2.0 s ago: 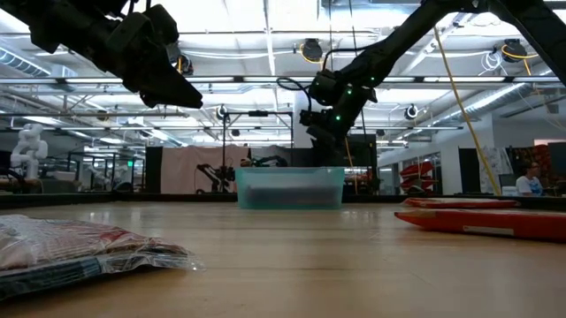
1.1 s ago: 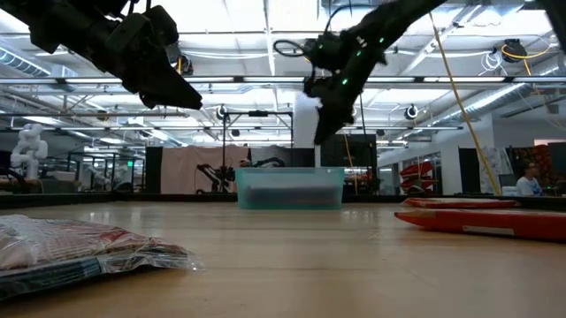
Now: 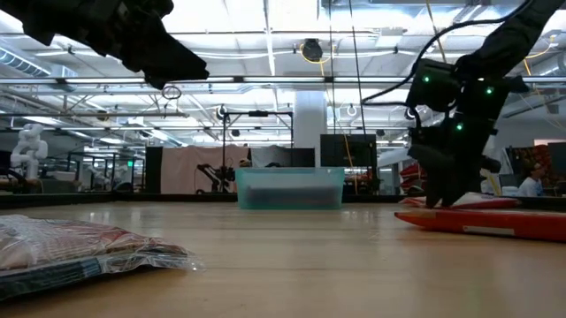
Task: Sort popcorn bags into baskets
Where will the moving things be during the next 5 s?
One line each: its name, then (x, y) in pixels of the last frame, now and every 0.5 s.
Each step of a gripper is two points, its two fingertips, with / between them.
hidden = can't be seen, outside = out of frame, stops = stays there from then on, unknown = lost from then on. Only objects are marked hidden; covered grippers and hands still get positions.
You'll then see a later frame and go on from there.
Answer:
red popcorn bag: (461, 201) (454, 204) (454, 204) (454, 204) (456, 204) (456, 205) (456, 205) (457, 204) (420, 198) (404, 194) (405, 189)
robot's left gripper: (209, 75)/(205, 67) (209, 75)/(206, 68) (209, 76)/(206, 69) (212, 80)/(210, 74) (212, 81)/(210, 74) (213, 82)/(211, 75) (213, 82)/(212, 76) (215, 74)/(215, 67) (229, 73)/(229, 67) (300, 112)/(304, 119) (351, 173)/(354, 193)
robot's right gripper: (432, 207)/(446, 206) (413, 189)/(423, 185) (413, 195)/(418, 187) (418, 214)/(418, 204) (409, 201)/(409, 201) (424, 201)/(424, 196) (440, 217)/(441, 203) (429, 209)/(429, 209) (395, 189)/(395, 189) (385, 168)/(385, 168) (378, 157)/(378, 157)

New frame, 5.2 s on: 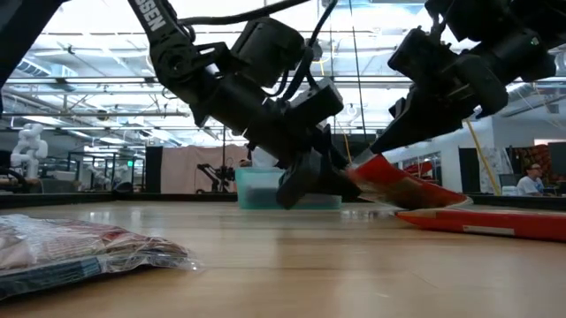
red popcorn bag: (406, 186) (352, 126) (304, 76) (279, 70) (254, 64) (257, 74) (268, 77) (287, 86) (290, 102) (292, 124) (295, 145)
robot's left gripper: (355, 173)/(356, 190) (328, 153)/(328, 154) (256, 46)/(256, 47) (231, 29)/(231, 29) (232, 48)/(232, 48) (238, 65)/(238, 65) (238, 59)/(238, 74) (206, 79)/(211, 88) (185, 98)/(187, 98) (177, 98)/(178, 97) (183, 93)/(184, 92)
robot's right gripper: (374, 150)/(374, 150) (362, 105)/(362, 108) (342, 22)/(342, 51) (301, 33)/(300, 64) (286, 46)/(284, 72) (270, 62)/(271, 80) (275, 77)/(275, 79) (301, 77)/(301, 77) (296, 92)/(296, 92) (302, 125)/(302, 126) (308, 137)/(308, 138)

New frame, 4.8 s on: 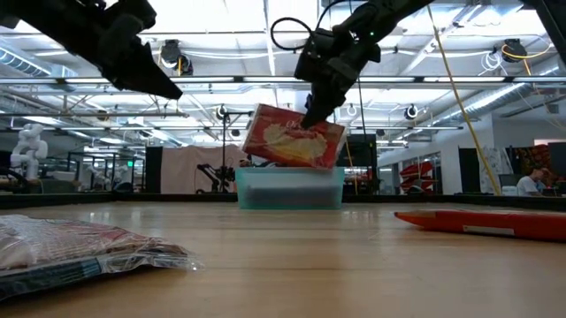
red popcorn bag: (294, 138) (296, 160) (293, 181) stops
red popcorn bag in clear wrap: (75, 253) (75, 253) (75, 253) (75, 253) (75, 253) (75, 253) (74, 245) (73, 231) (80, 221) (83, 221) (105, 220)
robot's left gripper: (181, 97)/(182, 96) (185, 90)/(186, 88) (185, 90)/(186, 88) (185, 91)/(186, 89) (185, 90)/(185, 88) (182, 99)/(181, 97) (110, 163)/(69, 151) (109, 225)/(64, 236) (143, 175)/(136, 178) (92, 204)/(58, 213) (104, 223)/(92, 226)
robot's right gripper: (304, 126)/(303, 127) (305, 141)/(304, 142) (289, 141)/(289, 140) (304, 163)/(305, 163) (307, 179)/(307, 179) (299, 115)/(299, 115) (302, 110)/(302, 110) (308, 119)/(308, 119) (300, 109)/(300, 109) (299, 105)/(299, 105) (297, 100)/(297, 100)

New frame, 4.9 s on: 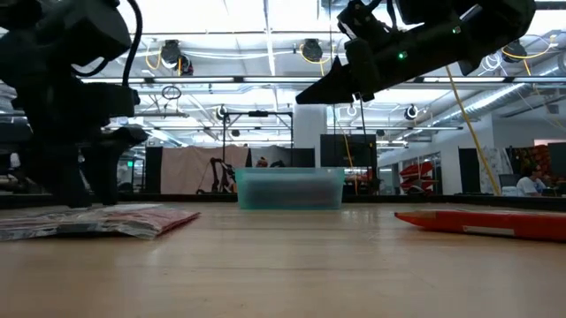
red popcorn bag in clear wrap: (96, 221) (143, 215) (179, 196) (196, 184) (221, 164) (252, 115) (266, 92) (270, 85) (264, 88) (256, 87) (255, 88)
robot's left gripper: (110, 219)/(86, 227) (114, 211)/(114, 211) (180, 161)/(180, 161) (200, 139)/(200, 139) (215, 122)/(215, 122) (218, 66)/(218, 64) (195, 94)/(195, 90) (207, 92)/(209, 87) (202, 104)/(206, 87) (204, 123)/(215, 97) (226, 97)/(228, 88)
robot's right gripper: (297, 100)/(297, 100) (298, 97)/(298, 97) (295, 108)/(296, 111) (269, 133)/(281, 155) (256, 134)/(264, 163) (266, 108)/(267, 109) (288, 73)/(288, 72) (283, 89)/(282, 87) (274, 91)/(274, 89) (266, 90)/(266, 88) (265, 96)/(264, 92)

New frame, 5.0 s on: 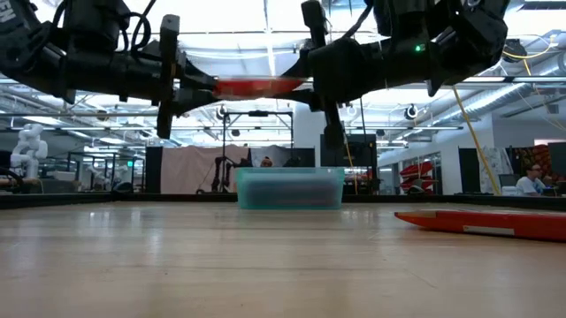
red popcorn bag in clear wrap: (255, 88) (233, 49) (222, 34) (223, 26) (225, 19) (224, 20) (237, 47) (272, 94) (291, 133) (293, 157) (290, 164)
robot's left gripper: (226, 97)/(228, 88) (213, 39)/(213, 38) (196, 21)/(196, 21) (178, 9)/(178, 9) (181, 1)/outside outside (199, 22)/(200, 17) (205, 81)/(211, 71) stops
robot's right gripper: (265, 96)/(264, 92) (276, 98)/(279, 83) (264, 68)/(273, 79) (259, 39)/(263, 54) (250, 23)/(254, 39) (243, 15)/(244, 26) (257, 51)/(257, 52) (295, 94)/(295, 94) (310, 132)/(310, 132) (309, 145)/(309, 146) (306, 149)/(306, 150)

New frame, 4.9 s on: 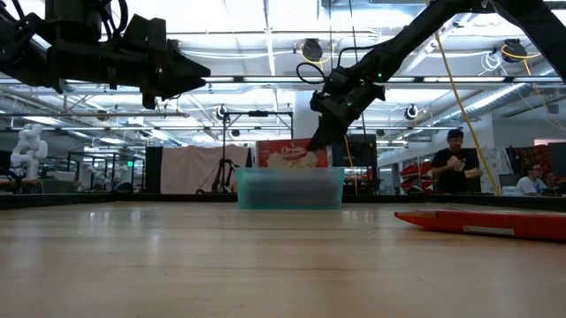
red popcorn bag in clear wrap: (292, 162) (283, 171) (286, 176) stops
robot's left gripper: (206, 82)/(211, 73) (206, 81)/(211, 73) (206, 84)/(211, 75) (206, 84)/(211, 76) (206, 85)/(211, 77) (206, 86)/(211, 79) (207, 85)/(211, 76) (207, 82)/(211, 73) (207, 79)/(211, 70) (208, 78)/(211, 68) (205, 68)/(205, 55)
robot's right gripper: (308, 150)/(308, 151) (306, 149)/(307, 152) (297, 147)/(299, 152) (299, 168)/(299, 169) (310, 174)/(311, 174) (309, 169)/(310, 169) (315, 179)/(315, 178) (295, 158)/(296, 159) (279, 178)/(280, 178) (278, 138)/(279, 139) (348, 109)/(349, 111)

